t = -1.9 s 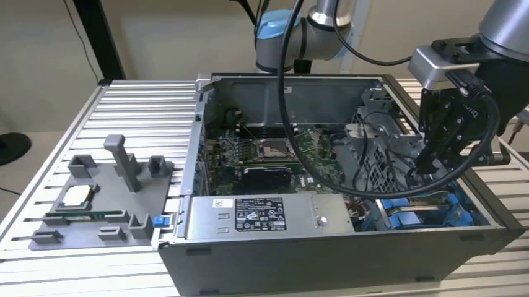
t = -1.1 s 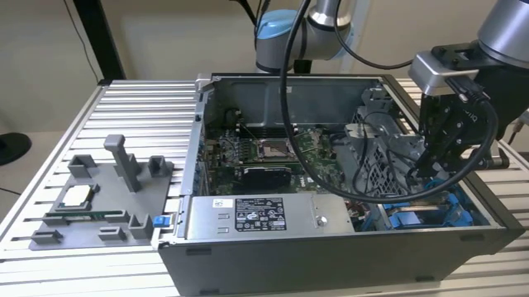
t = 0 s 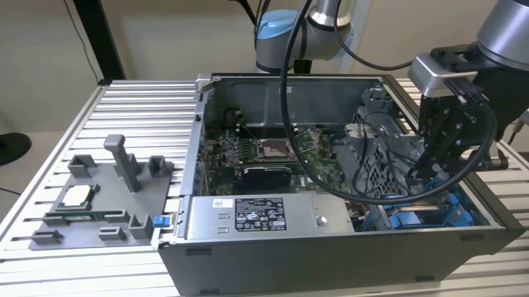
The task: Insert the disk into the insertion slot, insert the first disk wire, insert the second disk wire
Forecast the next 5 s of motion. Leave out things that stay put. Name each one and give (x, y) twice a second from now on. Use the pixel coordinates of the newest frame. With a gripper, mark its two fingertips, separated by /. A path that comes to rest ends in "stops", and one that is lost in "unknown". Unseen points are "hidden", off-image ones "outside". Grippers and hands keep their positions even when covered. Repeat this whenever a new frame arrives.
black disk cable: (400, 168) (400, 168) (400, 168) (400, 168) (403, 169) (406, 170) (409, 171) (413, 172) stops
gripper: (424, 170)/(424, 170) (424, 170)/(424, 170) (424, 170)/(424, 170) (424, 171)/(424, 171) (425, 174)/(425, 174) (423, 175)/(423, 175) (427, 180)/(427, 180) (432, 188)/(432, 188) (434, 191)/(434, 191) stops

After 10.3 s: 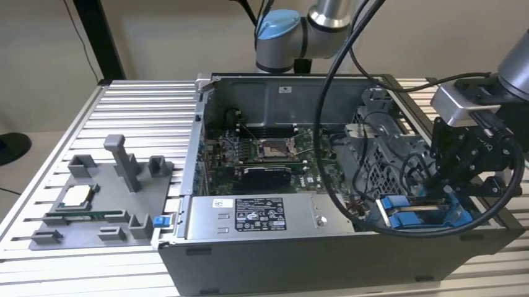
gripper: (434, 190)/(434, 190) (436, 187)/(436, 187) (437, 188)/(437, 188) (435, 189)/(435, 189) (435, 189)/(435, 189) (435, 190)/(435, 190) (435, 191)/(435, 191) (433, 192)/(433, 192) (428, 182)/(439, 200) (422, 166)/(451, 213) (426, 160)/(456, 208)

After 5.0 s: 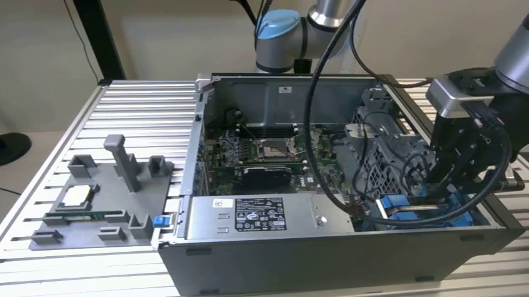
gripper: (426, 160)/(456, 208) (430, 154)/(461, 202) (435, 147)/(468, 195) (439, 141)/(474, 189) (439, 140)/(474, 189) (440, 140)/(475, 189) (441, 140)/(477, 189) (444, 140)/(480, 188) (447, 140)/(484, 188) (450, 139)/(487, 188) (453, 139)/(491, 187)

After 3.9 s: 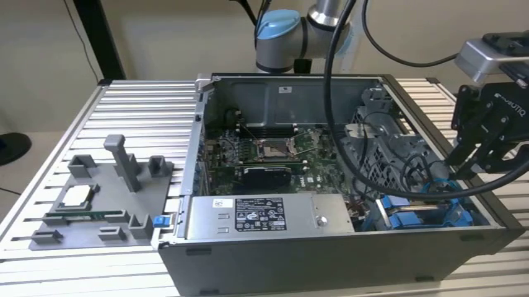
gripper: (447, 140)/(483, 188) (450, 139)/(486, 188) (453, 139)/(490, 188) (456, 139)/(494, 187) (456, 139)/(494, 187) (456, 139)/(494, 188) (454, 139)/(490, 187) (455, 141)/(491, 190) (455, 141)/(489, 190) stops

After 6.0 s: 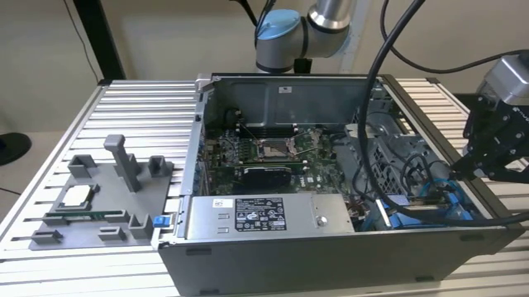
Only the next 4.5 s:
black disk cable: (424, 169) (424, 168) (423, 167) (423, 167) (422, 166) (421, 165) (421, 163) (417, 162) (413, 161) (408, 161)
gripper: (453, 142)/(484, 194) (451, 139)/(479, 192) (450, 138)/(477, 191) (450, 137)/(475, 190) (453, 166)/(453, 166) (453, 165)/(453, 165) (455, 160)/(455, 160) (448, 155)/(448, 155) (437, 154)/(437, 154) (426, 155)/(426, 155)

